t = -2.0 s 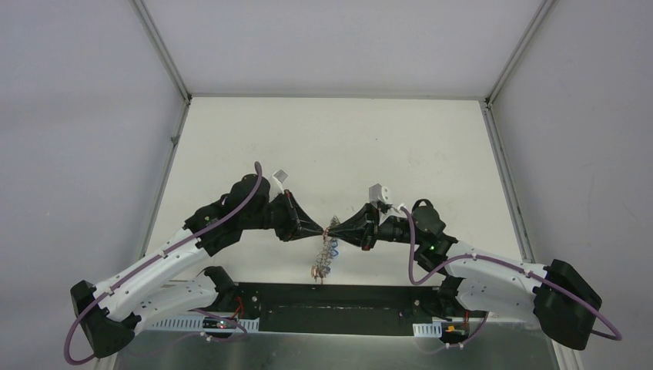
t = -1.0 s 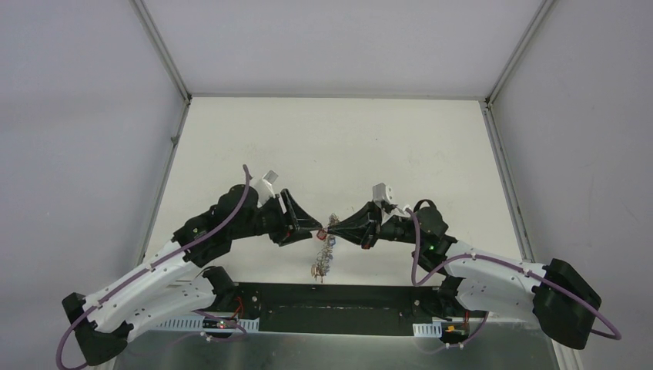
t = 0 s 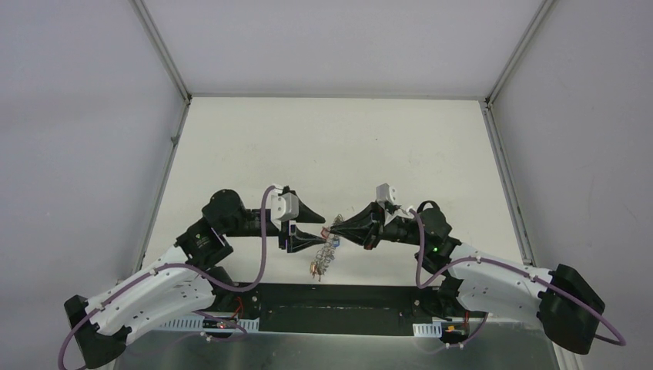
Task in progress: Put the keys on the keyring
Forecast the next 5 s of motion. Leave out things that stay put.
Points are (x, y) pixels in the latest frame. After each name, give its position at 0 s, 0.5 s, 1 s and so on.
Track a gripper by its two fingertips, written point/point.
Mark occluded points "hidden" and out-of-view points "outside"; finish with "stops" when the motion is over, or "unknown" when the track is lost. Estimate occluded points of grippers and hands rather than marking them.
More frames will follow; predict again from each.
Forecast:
large metal keyring with tagged keys: (328, 246) (328, 246) (329, 246) (330, 246) (325, 242) (321, 240) (318, 239) (317, 238) (321, 240) (322, 243) (316, 245)
key with red tag: (325, 233) (326, 234) (328, 234) (329, 232) (324, 230) (319, 228) (314, 227) (310, 227) (312, 229) stops
robot's left gripper: (325, 221)/(326, 237) (325, 226)/(326, 234) (328, 229)/(329, 234) (329, 231)/(329, 231) (324, 227)/(324, 227) (317, 219)/(317, 219) (315, 220)/(315, 220) (312, 222)/(312, 222) (313, 226)/(313, 226) stops
robot's right gripper: (330, 229)/(330, 229) (331, 229)/(331, 229) (331, 228)/(331, 228) (331, 228)/(331, 228) (336, 230)/(338, 218) (337, 237)/(341, 216) (326, 230)/(328, 213) (323, 226)/(324, 214) (319, 230)/(319, 222) stops

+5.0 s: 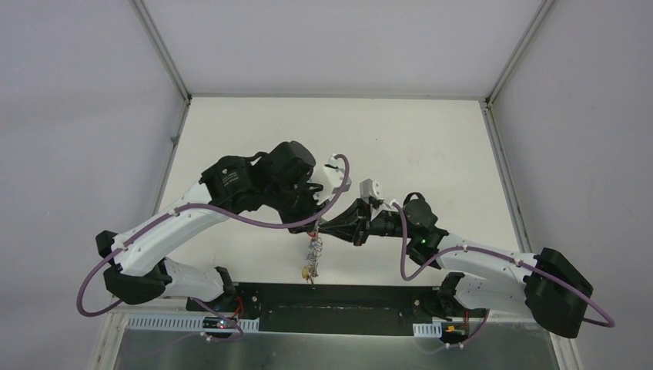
large metal keyring with tagged keys: (315, 245) (319, 246) (324, 246) stops
robot's left gripper: (311, 224)/(314, 229) (304, 221)/(309, 232) (313, 228)/(316, 246) (319, 223)/(321, 239) (322, 229)/(322, 236) (320, 233)/(320, 233) (320, 238)/(320, 238) (319, 236)/(319, 242) (316, 230)/(318, 241) (324, 231)/(324, 233) (323, 232)/(323, 232)

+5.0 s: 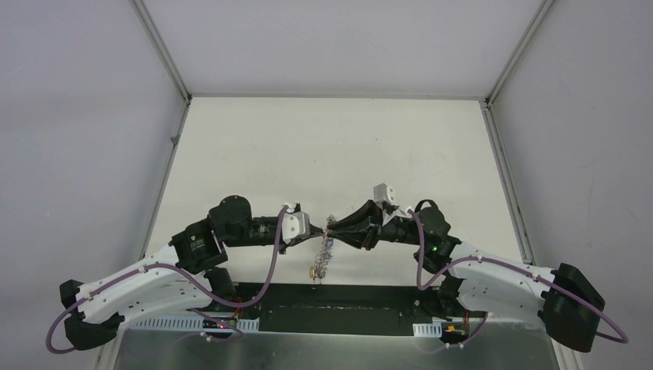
large metal keyring with tagged keys: (326, 247) (321, 243) (315, 240) (307, 243) (307, 242) (308, 247) (323, 245) (335, 234) (335, 252) (337, 245) (337, 244)
key with red tag: (324, 233) (319, 226) (314, 221) (308, 224) hidden hidden (324, 226) (333, 221) (335, 229) stops
robot's left gripper: (323, 232)/(323, 232) (318, 224)/(318, 224) (313, 217)/(313, 217) (307, 225)/(307, 225) (307, 225)/(307, 225) (304, 219)/(306, 227) (306, 208)/(317, 232) (321, 221)/(327, 239) (326, 221)/(327, 238) (331, 221)/(332, 236) (335, 227)/(336, 237)
robot's right gripper: (327, 232)/(327, 228) (332, 234)/(334, 214) (324, 234)/(325, 220) (314, 231)/(314, 221) (307, 232)/(307, 226) (306, 231)/(306, 231) (320, 227)/(320, 227) (338, 221)/(338, 221) (339, 230)/(339, 230) stops

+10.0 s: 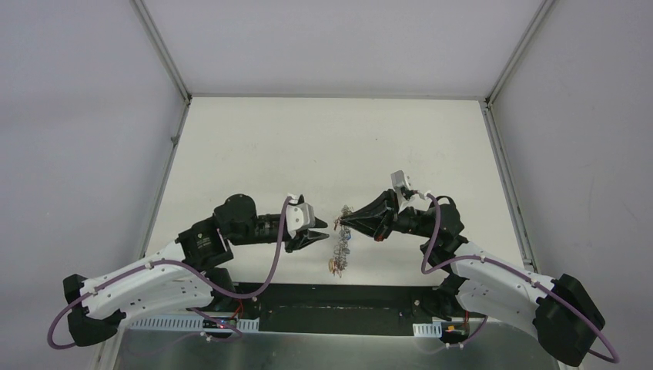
large metal keyring with tagged keys: (343, 239) (341, 239) (340, 239) (340, 238) (343, 235) (352, 230) (358, 230) (363, 228) (355, 231) (353, 237) (353, 240)
key with red tag: (338, 223) (337, 223) (337, 224) (338, 223) (339, 223) (348, 220) (355, 219) (358, 218) (352, 218) (348, 223) (347, 228)
robot's left gripper: (328, 226)/(329, 234) (333, 220)/(334, 230) (335, 219)/(336, 225) (336, 224)/(336, 224) (337, 220)/(337, 220) (348, 218)/(348, 218) (355, 219)/(355, 219) (359, 217)/(365, 224) (333, 200)/(342, 216) (339, 212)/(344, 230) (344, 220)/(347, 232)
robot's right gripper: (340, 219)/(340, 219) (340, 219)/(340, 219) (340, 219)/(340, 219) (340, 219)/(340, 219) (341, 214)/(341, 214) (349, 208)/(349, 208) (354, 205)/(354, 205) (356, 204)/(356, 204) (354, 209)/(354, 209) (352, 216)/(352, 216) (351, 220)/(351, 220)

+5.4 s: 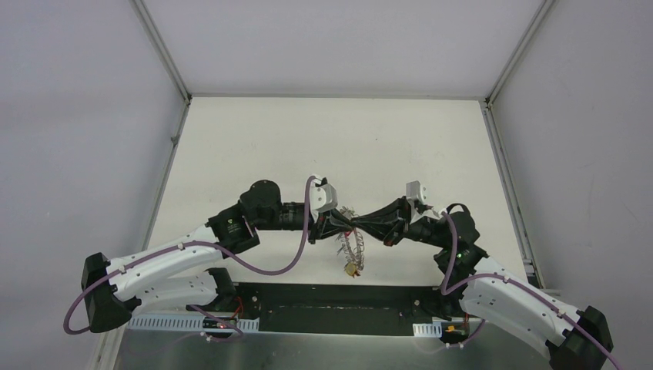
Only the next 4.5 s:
large metal keyring with tagged keys: (352, 240) (350, 242) (338, 242) (326, 236) (323, 244) (323, 245) (330, 246) (337, 247) stops
key with red tag: (349, 231) (348, 227) (335, 228) (324, 223) (320, 230) (324, 230) (328, 232) stops
robot's left gripper: (352, 225)/(353, 227) (351, 227)/(351, 227) (339, 226)/(339, 226) (327, 220)/(327, 220) (323, 226)/(323, 226) (323, 223)/(325, 230) (316, 221)/(318, 240) (331, 221)/(332, 236) (337, 223)/(337, 238) (329, 224)/(330, 238)
robot's right gripper: (351, 221)/(351, 221) (350, 222)/(350, 222) (352, 223)/(355, 206) (335, 229)/(336, 219) (326, 228)/(326, 221) (324, 225)/(324, 225) (335, 223)/(335, 223) (335, 231)/(335, 231) stops

